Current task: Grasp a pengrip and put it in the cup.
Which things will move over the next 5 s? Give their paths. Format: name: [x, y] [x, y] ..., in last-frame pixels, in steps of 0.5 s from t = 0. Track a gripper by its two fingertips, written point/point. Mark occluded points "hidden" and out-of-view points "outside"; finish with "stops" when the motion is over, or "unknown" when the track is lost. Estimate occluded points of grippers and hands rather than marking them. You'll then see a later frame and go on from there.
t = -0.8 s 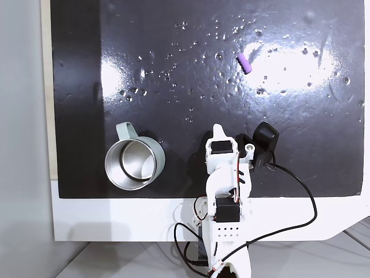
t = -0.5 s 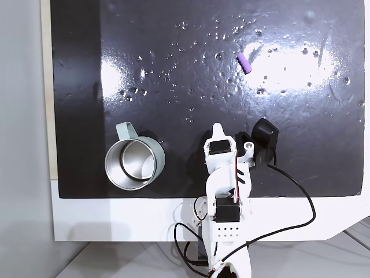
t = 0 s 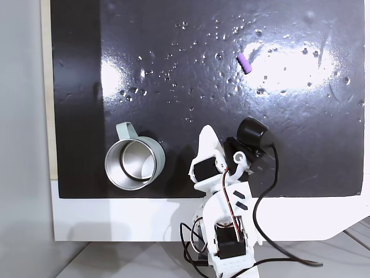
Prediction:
gripper: [212, 127]/[212, 127] [223, 90]/[223, 90] [233, 68]/[233, 68] [253, 56]/[253, 56] [255, 55]/[252, 56] [252, 61]/[236, 69] [259, 52]/[239, 62] [256, 57]/[236, 67] [253, 58]/[237, 66] [252, 64]/[236, 70] [246, 67]/[242, 68]

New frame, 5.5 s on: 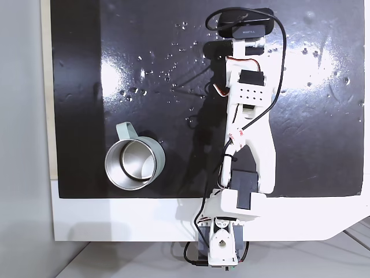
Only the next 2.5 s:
gripper: [244, 64]/[243, 65] [237, 65]/[236, 65] [189, 97]/[188, 97] [142, 147]/[141, 147] [132, 160]/[128, 160] [131, 162]/[98, 162]

